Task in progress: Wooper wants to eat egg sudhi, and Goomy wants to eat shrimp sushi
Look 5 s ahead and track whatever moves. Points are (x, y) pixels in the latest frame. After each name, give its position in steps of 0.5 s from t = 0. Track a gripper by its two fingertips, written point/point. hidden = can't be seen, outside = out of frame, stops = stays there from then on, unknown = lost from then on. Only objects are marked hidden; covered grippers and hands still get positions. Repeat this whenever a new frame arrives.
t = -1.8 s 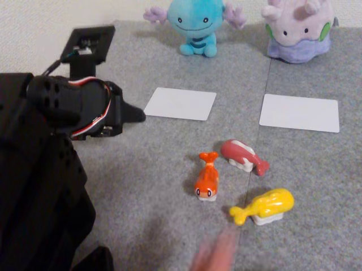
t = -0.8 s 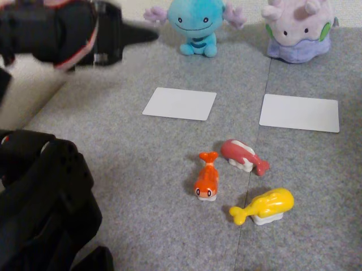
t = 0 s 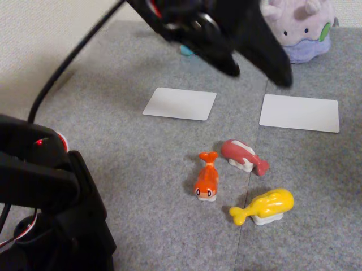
yellow egg sushi toy: (264, 207) (264, 207) (264, 207) (264, 207) (264, 207) (252, 204) (225, 180) (153, 67) (134, 42) (150, 76) (170, 89)
gripper: (240, 78)/(267, 83) (241, 169)/(285, 196) (260, 199)/(302, 232) (250, 188)/(278, 210) (249, 203)/(276, 226) (253, 205)/(260, 211) (237, 191)/(237, 191) (149, 47)/(150, 48) (120, 30)/(121, 30) (140, 77)/(141, 77) (173, 100)/(173, 100)

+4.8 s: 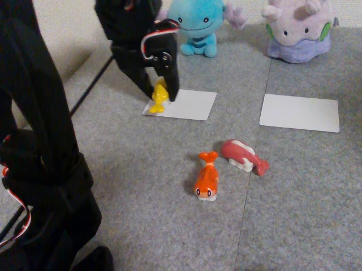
yellow egg sushi toy: (160, 95) (179, 87) (179, 99) (179, 99) (181, 100) (181, 100) (181, 100) (181, 100) (181, 100) hidden hidden
gripper: (160, 98)/(161, 98) (178, 84)/(179, 84) (178, 101)/(179, 101) (178, 102)/(182, 102) (174, 105)/(197, 106) (142, 69)/(171, 68) (160, 96)/(192, 95) (169, 141)/(203, 143) (188, 159)/(223, 163) (180, 194)/(213, 197) (197, 188)/(230, 190)

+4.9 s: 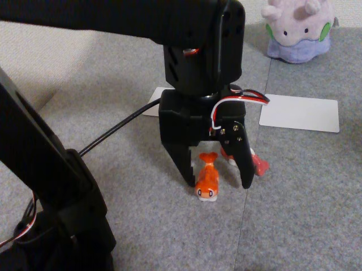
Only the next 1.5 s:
orange shrimp sushi toy: (208, 178) (209, 179) (199, 180) (205, 263)
gripper: (196, 189)/(229, 190) (183, 195)/(213, 195) (185, 192)/(189, 192) (173, 196)/(173, 196)

